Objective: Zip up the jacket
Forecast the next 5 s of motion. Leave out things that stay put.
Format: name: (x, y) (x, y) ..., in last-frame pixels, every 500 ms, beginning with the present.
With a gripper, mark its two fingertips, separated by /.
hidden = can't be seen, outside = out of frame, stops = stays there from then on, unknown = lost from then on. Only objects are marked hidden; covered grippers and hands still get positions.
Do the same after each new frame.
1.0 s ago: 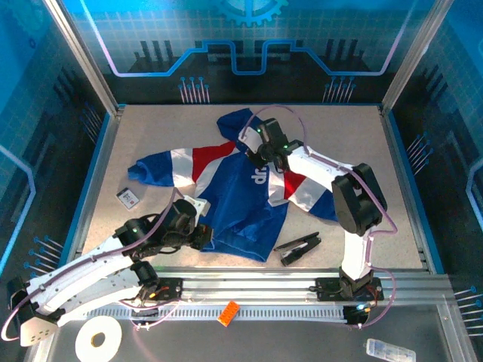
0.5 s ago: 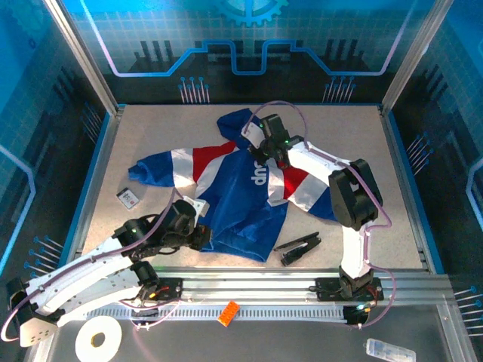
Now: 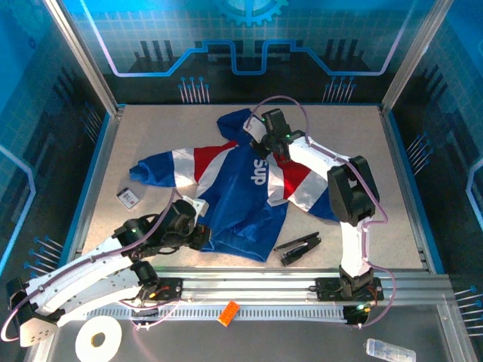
blue, red and white hooded jacket: (239, 187) (240, 186) (243, 180) (245, 174) (248, 168) (250, 165) (250, 165) (249, 166) (248, 168) stops
robot's left gripper: (209, 233)/(209, 233) (207, 233)/(207, 233) (208, 231)/(208, 231) (208, 228)/(208, 228) (204, 238)/(204, 238) (207, 234)/(209, 234) (238, 208)/(252, 211) (250, 207)/(254, 209) (236, 208)/(236, 208) (227, 218)/(227, 218) (216, 221)/(227, 224)
robot's right gripper: (256, 143)/(256, 142) (258, 137)/(258, 137) (256, 135)/(256, 135) (257, 132)/(257, 132) (274, 116)/(274, 116) (272, 115)/(272, 115) (272, 125)/(272, 125) (272, 126)/(272, 126) (272, 122)/(273, 122) (267, 126)/(267, 126) (265, 131)/(275, 121)

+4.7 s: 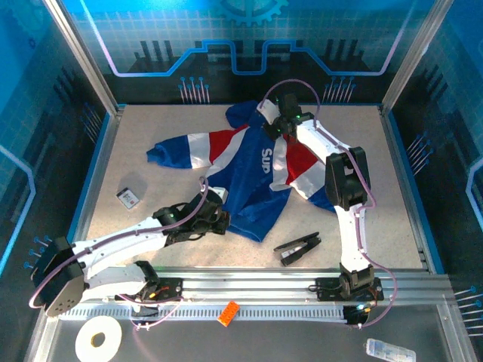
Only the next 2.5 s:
robot's left gripper: (227, 219)/(227, 219) (208, 212)/(222, 214) (169, 182)/(197, 184) (155, 183)/(181, 182) (153, 173)/(179, 171) (152, 173)/(178, 171)
robot's right gripper: (267, 127)/(267, 126) (270, 129)/(282, 118) (288, 155)/(308, 143) (319, 173)/(347, 168) (325, 176)/(353, 176) (322, 173)/(349, 173)

